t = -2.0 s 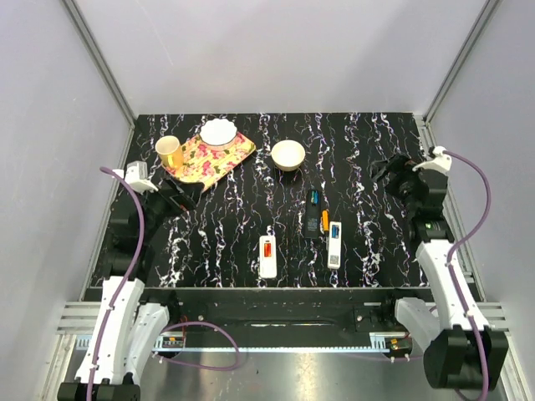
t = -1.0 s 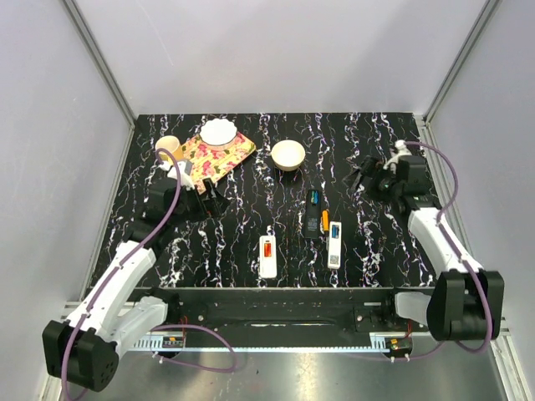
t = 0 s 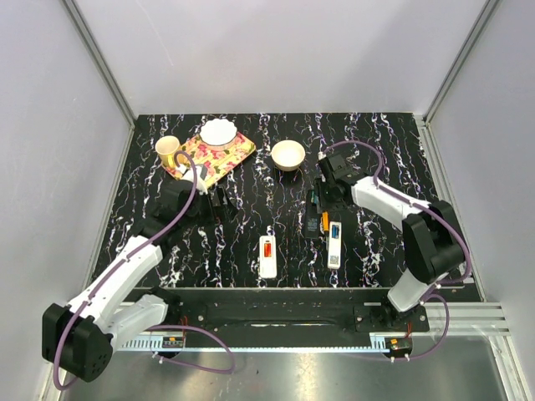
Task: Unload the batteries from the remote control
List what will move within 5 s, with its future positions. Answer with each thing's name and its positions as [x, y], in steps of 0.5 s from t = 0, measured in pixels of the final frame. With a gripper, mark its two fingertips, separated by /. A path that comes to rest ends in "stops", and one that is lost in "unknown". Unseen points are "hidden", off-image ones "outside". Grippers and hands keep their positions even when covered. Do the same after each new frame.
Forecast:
orange-handled screwdriver: [325, 225] [325, 225] [324, 225] [318, 214] [313, 208] [313, 205] [310, 203] [287, 195] [291, 210] stops
left gripper: [238, 209]/[227, 223] [238, 212]/[229, 226] [239, 213]/[229, 226] [257, 215]/[245, 229] [291, 215]/[287, 231] [318, 214]/[318, 227] [314, 212]/[313, 218] [292, 205]/[291, 210] [296, 222]/[294, 226] stops
right gripper: [316, 203]/[328, 209] [318, 215]/[330, 216] [321, 216]/[328, 216] [316, 202]/[321, 206] [313, 195]/[316, 201] [312, 194]/[315, 200] [315, 193]/[320, 204] [307, 193]/[318, 209] [297, 196]/[300, 203] [296, 198]/[297, 204] [294, 199]/[296, 204]

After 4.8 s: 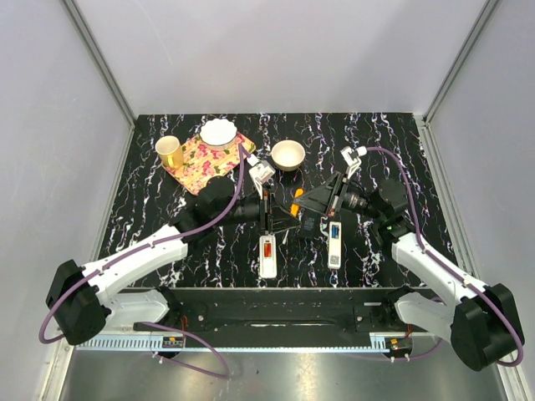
orange-handled screwdriver: [294, 208] [295, 208] [295, 207] [295, 208] [308, 208] [320, 208] [320, 208] [320, 208] [321, 209] [320, 211] [313, 215]
left gripper: [299, 221]/[298, 226] [300, 221]/[298, 226] [300, 221]/[298, 225] [298, 215]/[302, 230] [282, 218]/[279, 234] [269, 224]/[259, 241] [273, 233]/[266, 254] [282, 242]/[274, 262] [283, 247]/[274, 265] [276, 250]/[272, 266] [263, 251]/[267, 267]
right gripper: [294, 199]/[296, 204] [294, 199]/[296, 204] [294, 198]/[296, 203] [294, 198]/[296, 203] [309, 197]/[311, 202] [320, 196]/[323, 201] [320, 196]/[323, 201] [320, 196]/[323, 201] [321, 197]/[323, 202] [320, 199]/[322, 204] [313, 203]/[316, 208]

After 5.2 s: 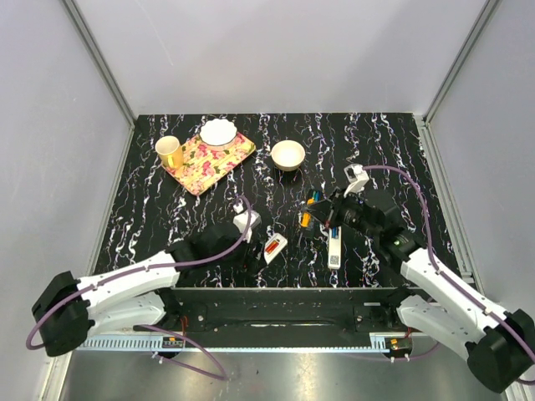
orange-handled screwdriver: [306, 218] [287, 219] [280, 223] [280, 226] [279, 228] [278, 228] [277, 229] [275, 229] [274, 228] [279, 227] [283, 224]
right gripper: [305, 207]/[308, 212] [285, 210]/[287, 215] [277, 216]/[279, 221] [277, 219]/[279, 224] [276, 222]/[278, 227] [275, 223]/[278, 228] [272, 224]/[275, 229] [270, 224]/[273, 229] [269, 222]/[272, 228] [277, 222]/[279, 227] [281, 218]/[284, 223]

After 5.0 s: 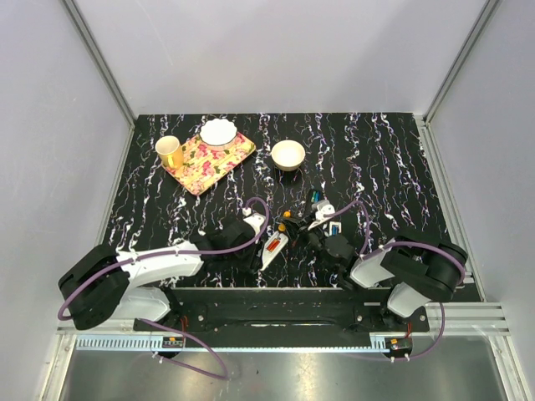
orange-handled screwdriver: [283, 224] [283, 223] [281, 223] [272, 229] [275, 226] [282, 218] [284, 216] [285, 215] stops
right gripper: [282, 218]/[284, 223] [282, 217]/[284, 222] [280, 218]/[282, 223] [271, 224]/[273, 229] [273, 221]/[276, 226] [280, 212]/[283, 217] [281, 209]/[284, 214] [282, 208]/[285, 213] stops

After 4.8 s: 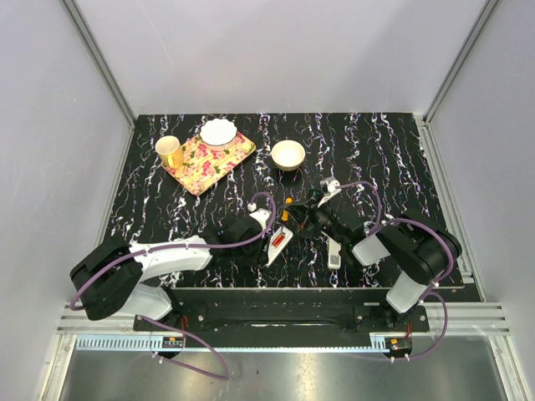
orange-handled screwdriver: [286, 213] [284, 212] [277, 222] [281, 221] [288, 214] [288, 211] [288, 211] [284, 216] [281, 217] [279, 216] [279, 213]
right gripper: [283, 205]/[286, 210] [282, 204]/[284, 209] [278, 213]/[279, 219] [281, 212]/[282, 217] [287, 206]/[289, 211] [287, 203]/[289, 208] [285, 203]/[288, 208] [282, 207]/[284, 212] [280, 208]/[283, 213] [278, 206]/[280, 211] [280, 203]/[282, 208]

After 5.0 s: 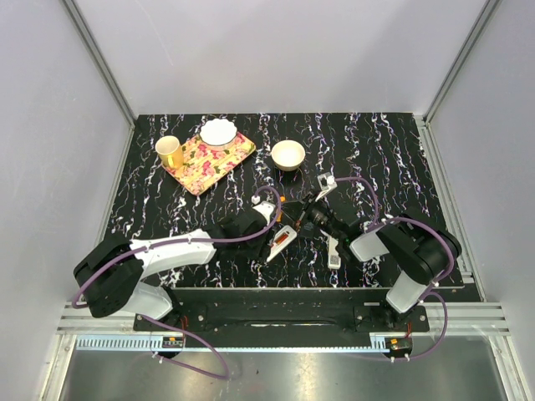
orange-handled screwdriver: [279, 213] [282, 213] [285, 215] [289, 214] [296, 209] [306, 207] [323, 207] [319, 212] [311, 216] [311, 223] [309, 232]
white remote with red batteries: [279, 244] [279, 243] [279, 243] [278, 243] [278, 243] [286, 246] [285, 245] [286, 247] [289, 254] stops
red battery: [278, 240] [273, 243] hidden hidden [276, 181] [276, 181] [276, 181] hidden [276, 181] stops
left gripper: [268, 244]/[267, 259] [268, 241]/[264, 255] [270, 238]/[265, 252] [272, 237]/[267, 252] [276, 238]/[271, 256] [285, 250]/[284, 271] [298, 241]/[286, 251] [283, 231]/[277, 243] [283, 245]/[279, 262] [288, 248]/[289, 267] [284, 230]/[282, 250]
right gripper: [280, 203]/[282, 208] [281, 204]/[283, 209] [283, 205]/[286, 210] [288, 205]/[290, 210] [294, 201]/[297, 206] [304, 200]/[306, 205] [322, 200]/[324, 205] [317, 204]/[320, 209] [310, 207]/[312, 212] [310, 213]/[312, 218] [309, 222]/[312, 227]

